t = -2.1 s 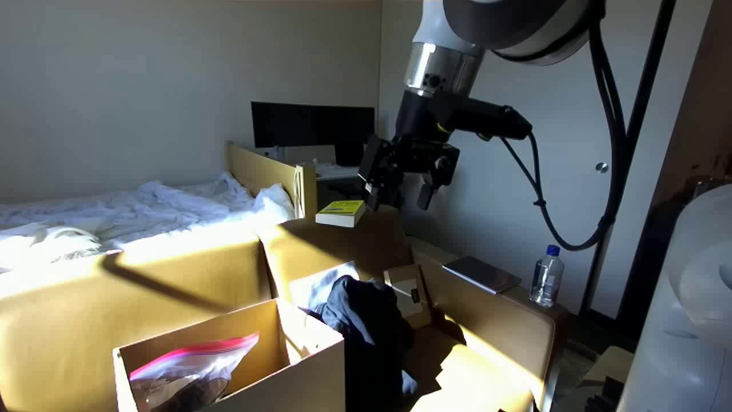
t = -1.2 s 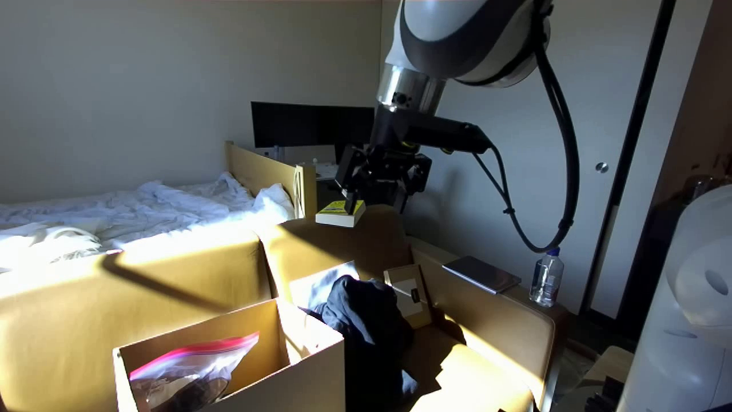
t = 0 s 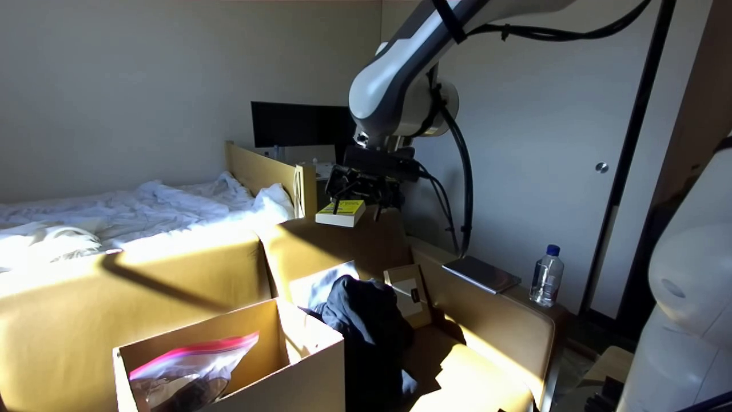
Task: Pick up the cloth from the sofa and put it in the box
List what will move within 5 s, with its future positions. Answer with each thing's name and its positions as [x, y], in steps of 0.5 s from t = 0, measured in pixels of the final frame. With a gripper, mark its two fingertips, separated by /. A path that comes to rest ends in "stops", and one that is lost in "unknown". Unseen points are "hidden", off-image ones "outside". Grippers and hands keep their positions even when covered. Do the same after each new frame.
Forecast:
gripper: [374, 221]/[336, 214] [360, 222]/[327, 216] [371, 255]/[340, 256] [361, 262]/[330, 264] [334, 309]/[307, 302] [347, 309]/[325, 301] [349, 317]/[331, 314] [335, 330]/[327, 328] [330, 334]/[328, 334] [309, 303]/[306, 303] [285, 285]/[283, 284]

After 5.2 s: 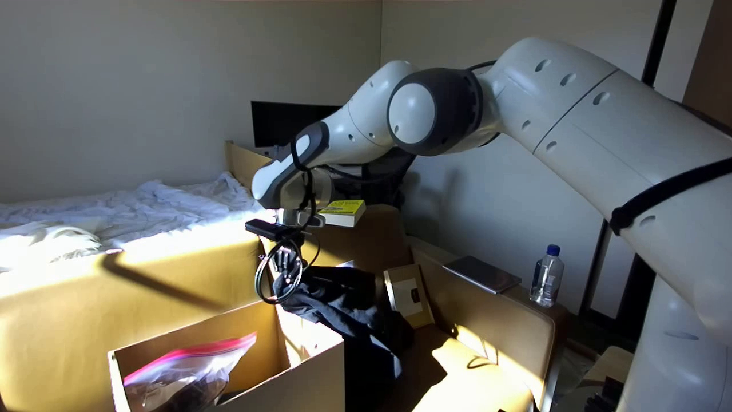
dark sweatshirt: [353, 327] [355, 325] [358, 324] [358, 317] [357, 279] [328, 234] [288, 204] [275, 200] [250, 174] [177, 96] [263, 76]
gripper: [287, 291]/[285, 290] [292, 284]/[291, 283] [321, 280]/[320, 279] [337, 261]/[335, 260] [348, 197]/[347, 196] [312, 133]/[311, 131] [260, 38]/[260, 34] [269, 50]/[268, 47] outside outside outside

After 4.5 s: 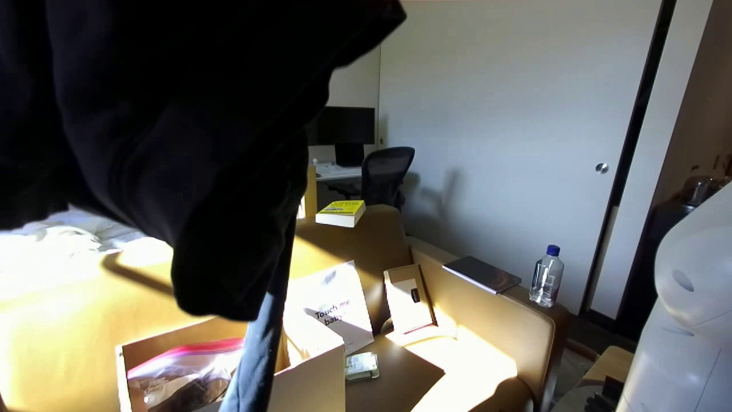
dark sweatshirt: [172, 97] [257, 77] [292, 72] [197, 104] [150, 135] [115, 147] [168, 126] [177, 149] [186, 171] [188, 205] [176, 261]
gripper: outside outside outside outside outside outside outside outside outside [128, 90]/[128, 88] [165, 135]/[165, 134]

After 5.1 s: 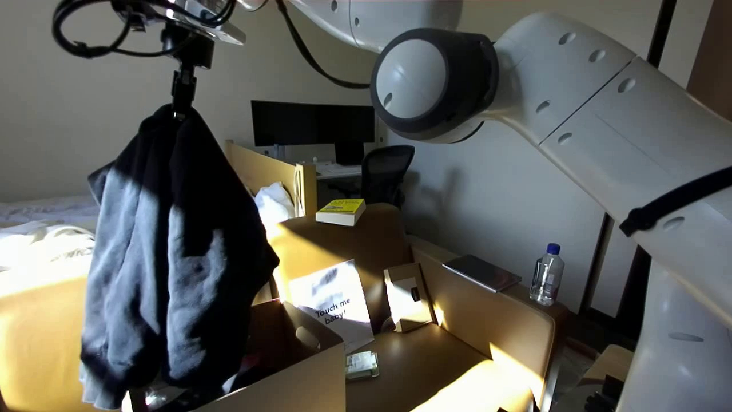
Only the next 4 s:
dark sweatshirt: [174, 269] [242, 266] [256, 302] [252, 307] [243, 317] [244, 360] stops
clear zip bag with pink seal: [190, 387] [197, 386] [194, 396] [194, 397] [194, 401] hidden hidden hidden hidden
gripper: [179, 134]/[179, 134] [219, 160]/[220, 160] [245, 201]/[247, 200] [234, 215]/[236, 215] [210, 217]/[212, 217] [200, 212]/[211, 215] [194, 200]/[214, 207] [246, 145]/[254, 151] [298, 87]/[297, 93]

